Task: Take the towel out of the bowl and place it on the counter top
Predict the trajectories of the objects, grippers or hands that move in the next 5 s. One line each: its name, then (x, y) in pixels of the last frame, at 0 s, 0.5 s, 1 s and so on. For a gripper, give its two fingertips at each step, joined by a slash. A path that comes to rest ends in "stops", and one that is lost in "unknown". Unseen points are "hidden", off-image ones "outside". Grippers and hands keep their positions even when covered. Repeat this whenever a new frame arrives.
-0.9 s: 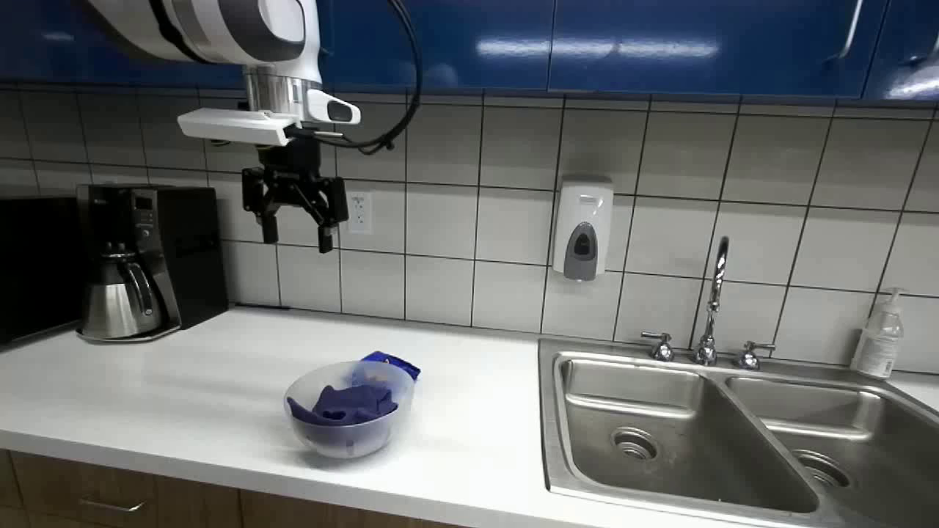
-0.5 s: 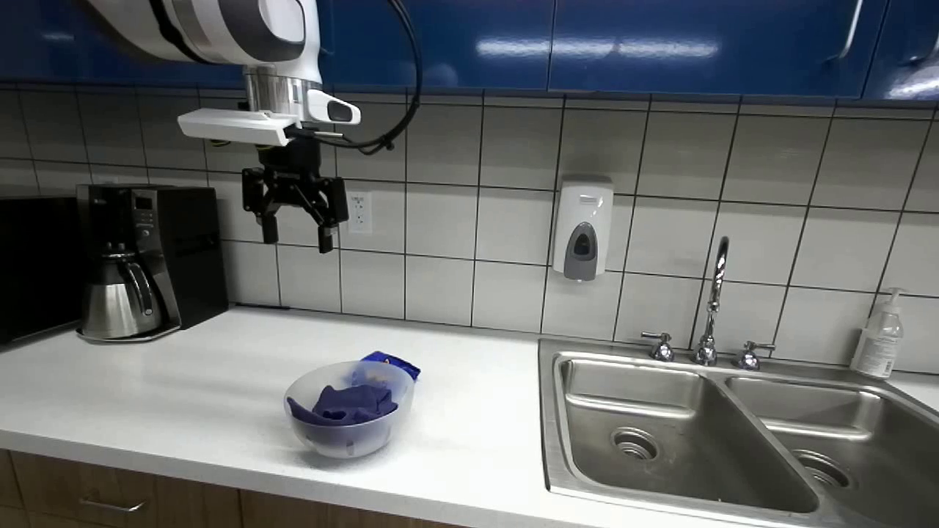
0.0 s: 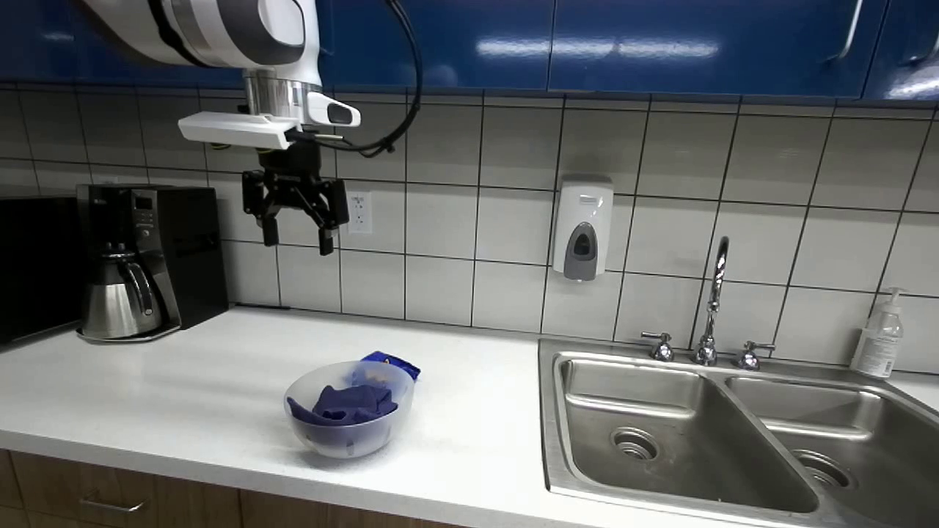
gripper: (328, 253)/(275, 246) (336, 275)/(283, 269) (346, 304)/(295, 298) (359, 336)/(308, 328) (361, 366)/(310, 358) (368, 388)/(315, 381) (382, 415)/(329, 409) (386, 426)/(335, 422) (373, 423)/(354, 421) (366, 418)/(363, 418) (362, 384)/(359, 384)

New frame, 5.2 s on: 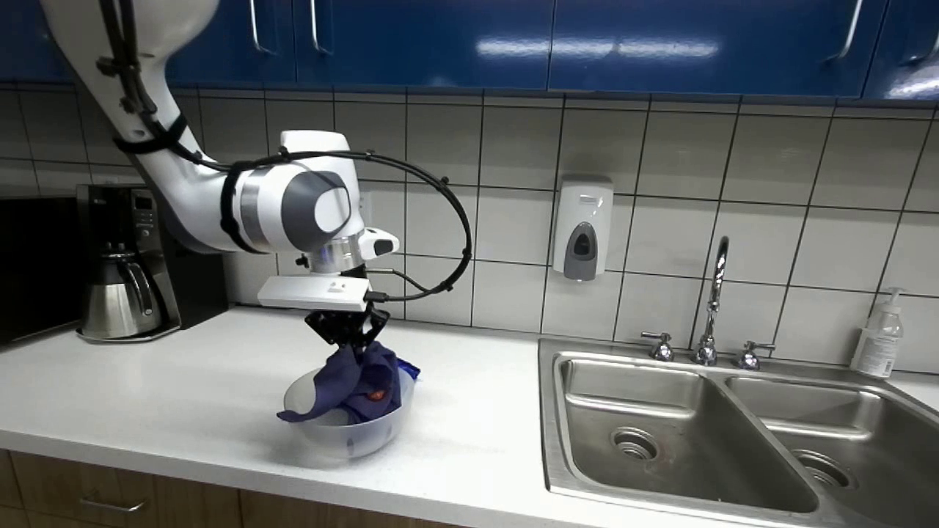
dark blue towel: (354, 389) (356, 356) (377, 333) (420, 331) (479, 353) (488, 370) (489, 386) (492, 402) (496, 419) (499, 432) (499, 438)
gripper: (358, 364)/(355, 364) (351, 318)/(348, 318) (377, 291)/(374, 292) (433, 287)/(430, 288) (491, 301)/(487, 301) (501, 321)/(497, 321) (498, 337)/(495, 336) (503, 358)/(500, 357) (510, 400)/(507, 399) (512, 412)/(509, 411) (526, 421)/(501, 413)

